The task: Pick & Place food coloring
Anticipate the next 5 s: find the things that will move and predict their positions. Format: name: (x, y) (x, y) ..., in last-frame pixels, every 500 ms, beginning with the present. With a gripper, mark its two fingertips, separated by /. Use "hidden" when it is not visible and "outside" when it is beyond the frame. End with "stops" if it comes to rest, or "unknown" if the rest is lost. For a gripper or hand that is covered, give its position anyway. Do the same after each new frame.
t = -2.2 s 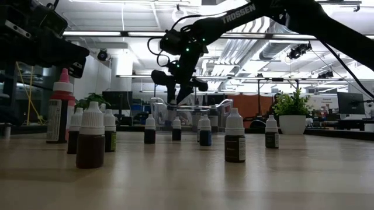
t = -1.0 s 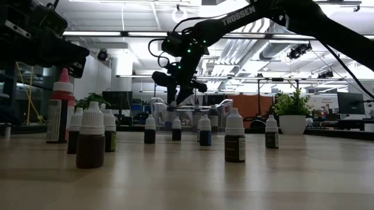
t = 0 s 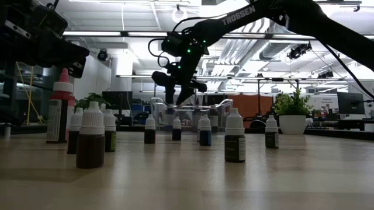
robot's right gripper: (167, 104)/(176, 106) (166, 91)/(175, 92) (165, 45)/(173, 51) (199, 19)/(198, 28) (235, 11)/(223, 25) (200, 50)/(193, 59) (162, 73)/(162, 79) (119, 80)/(126, 85) (79, 78)/(91, 85) (65, 77)/(78, 83) (66, 78)/(80, 84)

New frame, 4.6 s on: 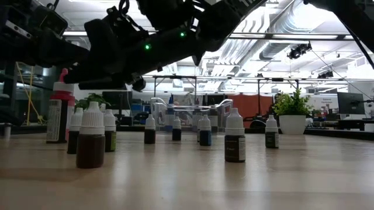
pink food coloring bottle: (61, 109) (61, 109) (61, 109) (61, 109) (60, 109) (60, 109) (64, 107) (77, 102) (94, 98) (115, 85) (137, 51)
robot's right gripper: (65, 77)/(79, 84) (67, 78)/(81, 84) (57, 81)/(72, 87) (54, 81)/(68, 87) (57, 83)/(66, 86) (60, 86)/(67, 89) (62, 84)/(69, 87) (75, 73)/(82, 77) (87, 78)/(95, 81) (111, 75)/(118, 77) (130, 26)/(136, 30)

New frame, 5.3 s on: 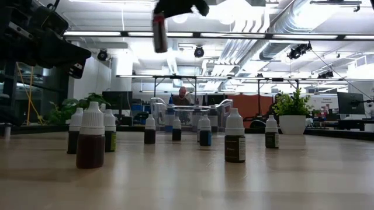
pink food coloring bottle: (160, 29) (182, 48) (194, 69) (190, 87) (187, 101) (189, 105) (190, 114) (189, 115) (187, 116) stops
robot's right gripper: (155, 13)/(160, 17) (182, 36)/(186, 38) (193, 57)/(197, 59) (186, 74)/(191, 75) (181, 88)/(187, 89) (186, 93)/(192, 94) (186, 101)/(192, 102) (185, 101)/(190, 101) (178, 103)/(184, 104) stops

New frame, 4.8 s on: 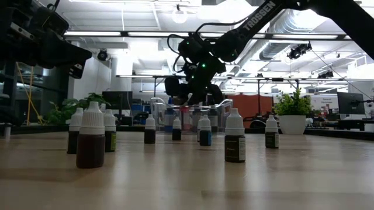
robot's right gripper: (181, 105)/(186, 105) (179, 104)/(188, 105) (176, 105)/(187, 106) (178, 93)/(188, 93) (179, 72)/(187, 75) (188, 28)/(189, 34) (246, 9)/(244, 13) (281, 34)/(280, 35) (305, 37)/(304, 37) (309, 35)/(309, 35) (300, 37)/(300, 37)

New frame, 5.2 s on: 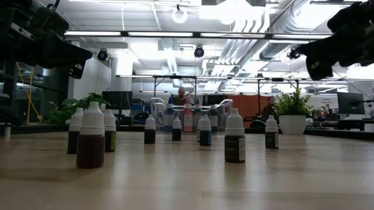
robot's left gripper: (90, 56)/(90, 56) (90, 56)/(90, 56) (90, 56)/(90, 56) (90, 56)/(90, 56) (90, 56)/(90, 56) (90, 56)/(90, 56) (93, 58)/(92, 58) (95, 60)/(95, 59) (101, 47)/(100, 46) (102, 40)/(98, 34) (69, 31)/(64, 23)
robot's right gripper: (301, 50)/(301, 50) (296, 60)/(296, 60) (298, 58)/(298, 58) stops

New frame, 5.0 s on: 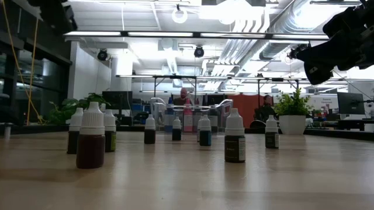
robot's left gripper: (69, 31)/(64, 23) (38, 34)/(35, 25) (80, 12)/(81, 3) (55, 2)/outside outside outside outside outside outside outside outside

